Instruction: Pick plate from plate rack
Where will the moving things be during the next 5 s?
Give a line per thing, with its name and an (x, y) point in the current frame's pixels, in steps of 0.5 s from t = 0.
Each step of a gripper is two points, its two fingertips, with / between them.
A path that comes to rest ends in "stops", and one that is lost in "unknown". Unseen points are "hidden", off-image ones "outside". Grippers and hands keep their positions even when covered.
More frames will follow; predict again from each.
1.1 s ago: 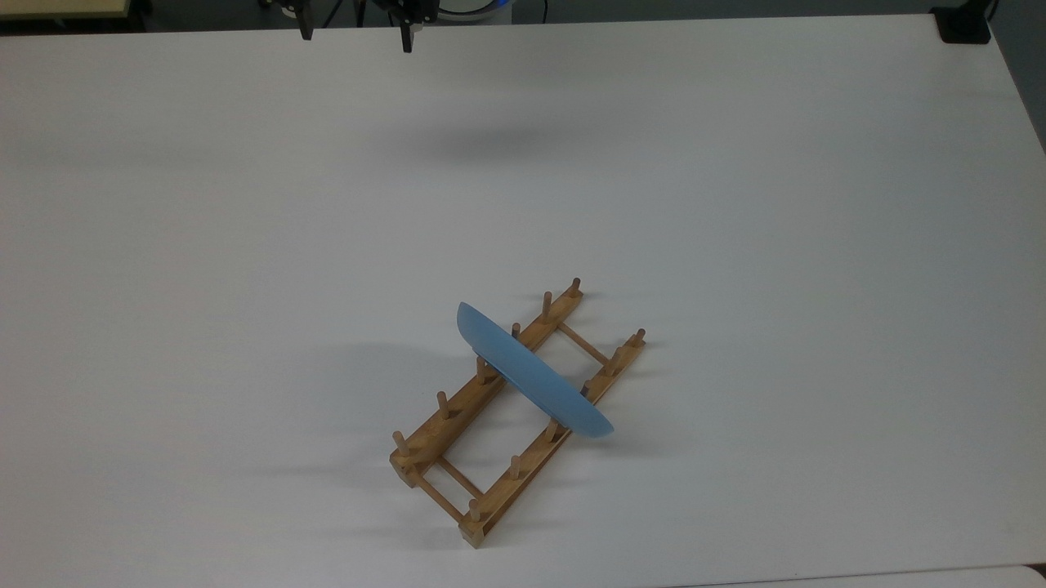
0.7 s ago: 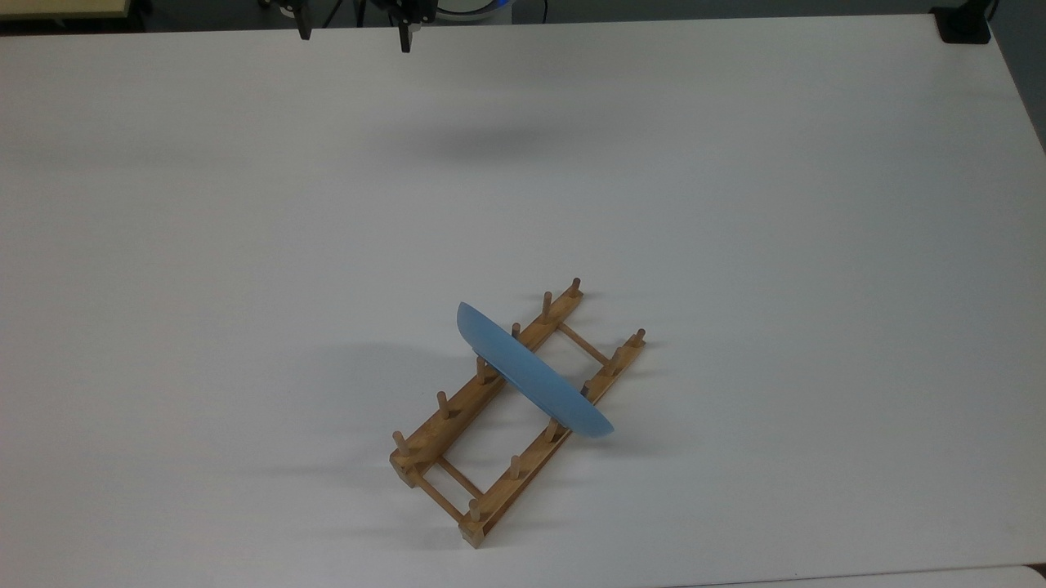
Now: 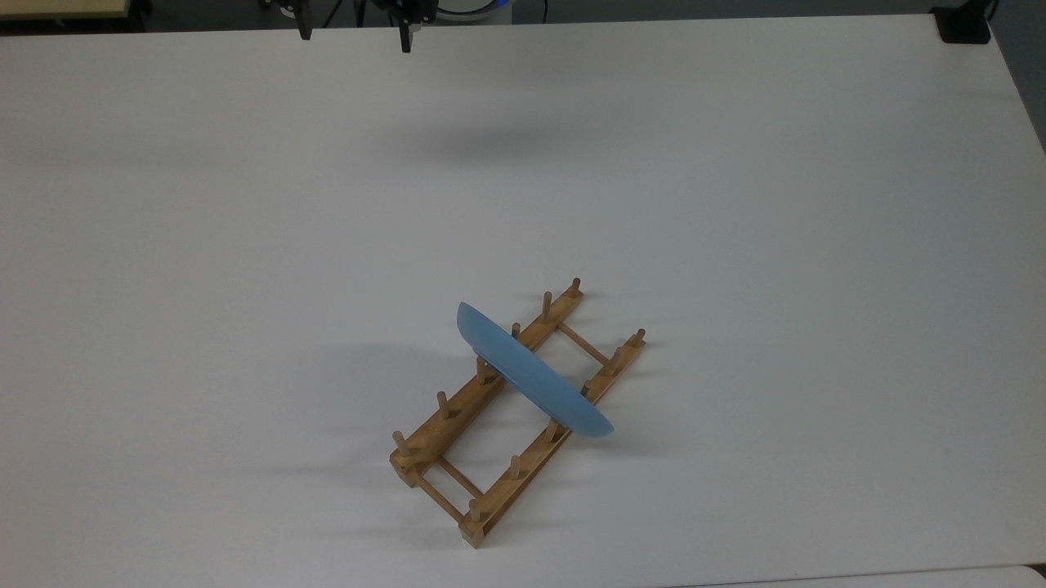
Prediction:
blue plate: (533, 371) (533, 371) (533, 371) (533, 371) (533, 371) (542, 375) (525, 368) (530, 353) (551, 320) (554, 233) (515, 132)
gripper: (314, 36)/(404, 49) (329, 84)/(422, 97) (401, 200)/(494, 223) (438, 283)/(501, 303) (448, 313)/(480, 323) (458, 319)/(468, 322) (439, 310)/(445, 312) (428, 287)/(433, 289) (454, 272)/(458, 273) (461, 219)/(465, 218) (439, 166)/(442, 164)

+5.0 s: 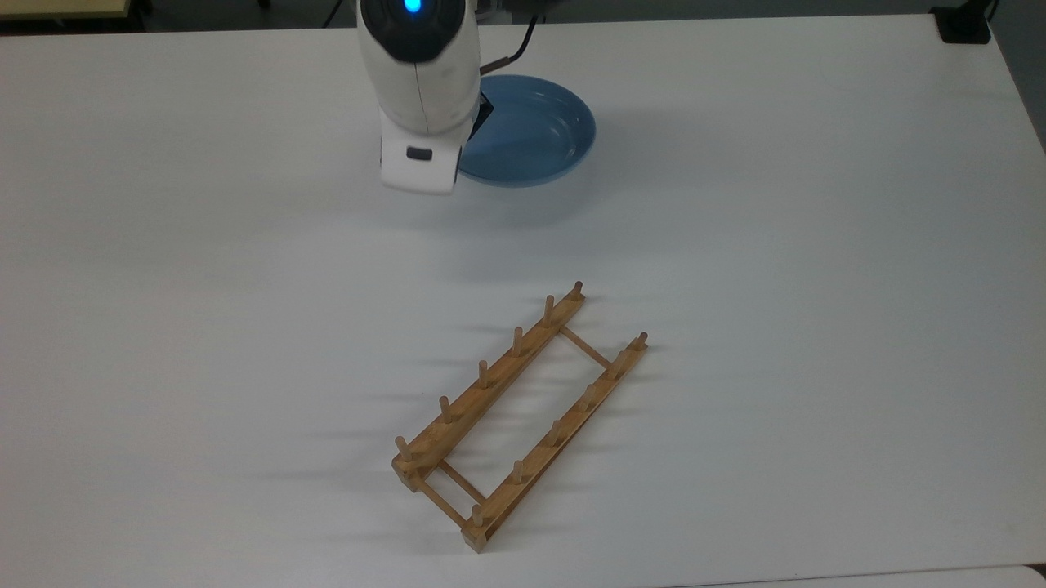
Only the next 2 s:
blue plate: (517, 131) (474, 157) (462, 154) stops
gripper: (440, 166)/(443, 164) (413, 189)/(415, 187) (387, 198)/(400, 187) (349, 206)/(410, 171) (344, 121)/(429, 113)

